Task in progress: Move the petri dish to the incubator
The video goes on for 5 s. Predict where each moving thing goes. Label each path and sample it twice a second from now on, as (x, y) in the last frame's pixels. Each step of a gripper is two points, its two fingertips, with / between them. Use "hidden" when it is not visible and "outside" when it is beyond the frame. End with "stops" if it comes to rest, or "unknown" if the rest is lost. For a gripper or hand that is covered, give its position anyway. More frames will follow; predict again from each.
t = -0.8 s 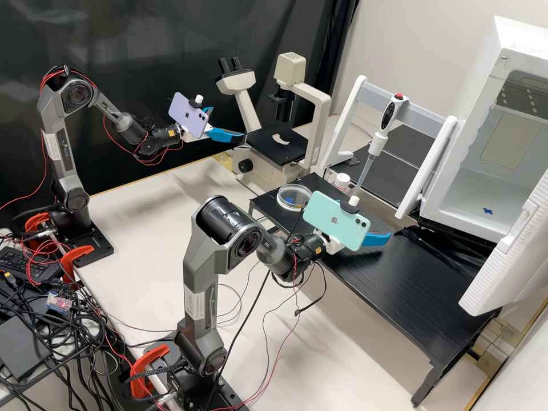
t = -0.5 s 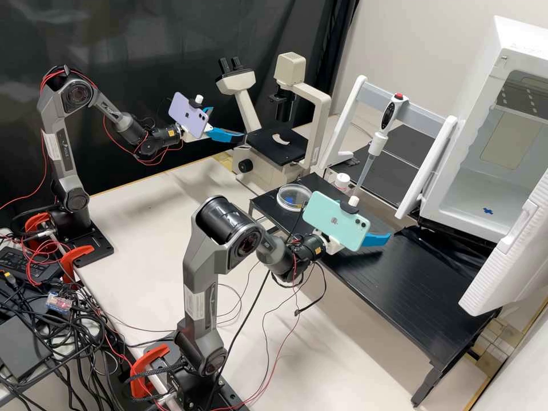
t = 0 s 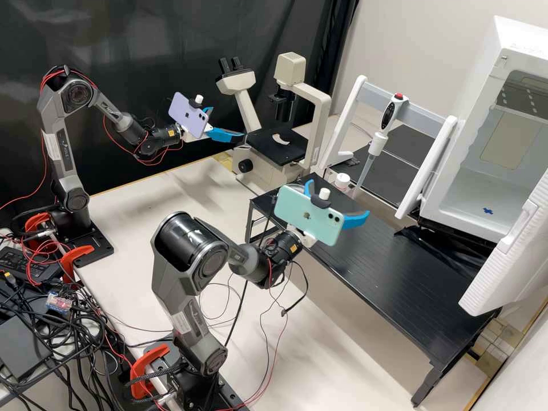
clear petri dish: (294, 197) (294, 197) (294, 197) (294, 197) (294, 197) (294, 198) (313, 210) (371, 232) (446, 247) (472, 230) (489, 216)
robot's right gripper: (368, 215)/(323, 186) (327, 194)/(280, 178) (318, 199)/(272, 186) (313, 202)/(285, 192) (312, 202)/(284, 192) (313, 202)/(285, 192) (319, 207)/(291, 197) (387, 253)/(361, 231) (463, 266)/(437, 237) (499, 245)/(472, 218) (516, 228)/(488, 204)

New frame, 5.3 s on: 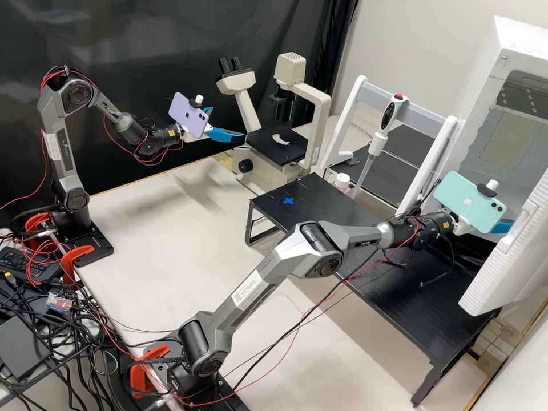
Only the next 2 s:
robot's right gripper: (515, 222)/(487, 200) (522, 227)/(476, 193) (519, 238)/(473, 202) (503, 260)/(458, 217) (432, 243)/(389, 204)

